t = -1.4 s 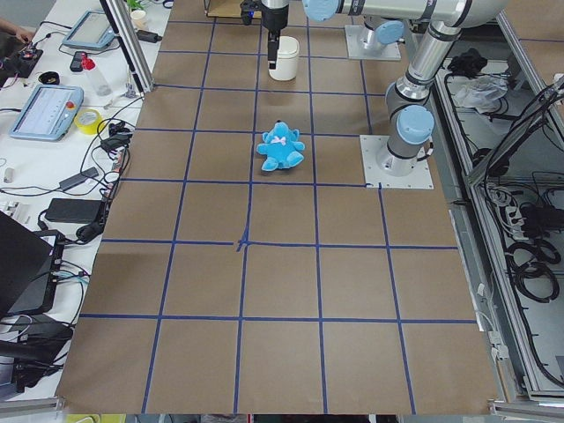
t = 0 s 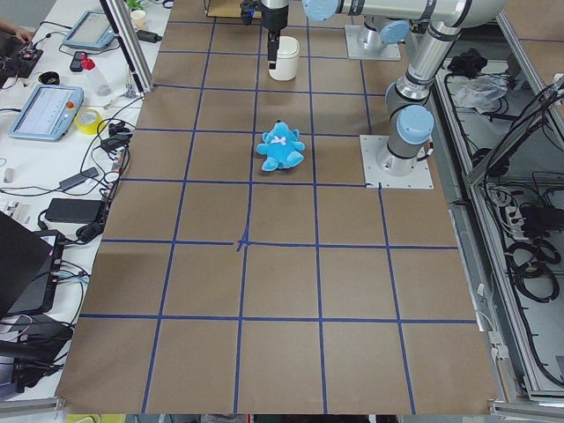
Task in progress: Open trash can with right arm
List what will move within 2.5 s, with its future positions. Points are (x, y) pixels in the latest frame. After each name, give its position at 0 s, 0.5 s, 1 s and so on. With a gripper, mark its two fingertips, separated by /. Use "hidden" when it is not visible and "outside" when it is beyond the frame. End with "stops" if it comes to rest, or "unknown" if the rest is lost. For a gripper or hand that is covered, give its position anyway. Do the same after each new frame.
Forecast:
right gripper: (282, 29)/(282, 27) (283, 37)/(283, 35) (283, 42)/(283, 41) (282, 39)/(282, 37) (282, 31)/(282, 29) (282, 24)/(282, 22)

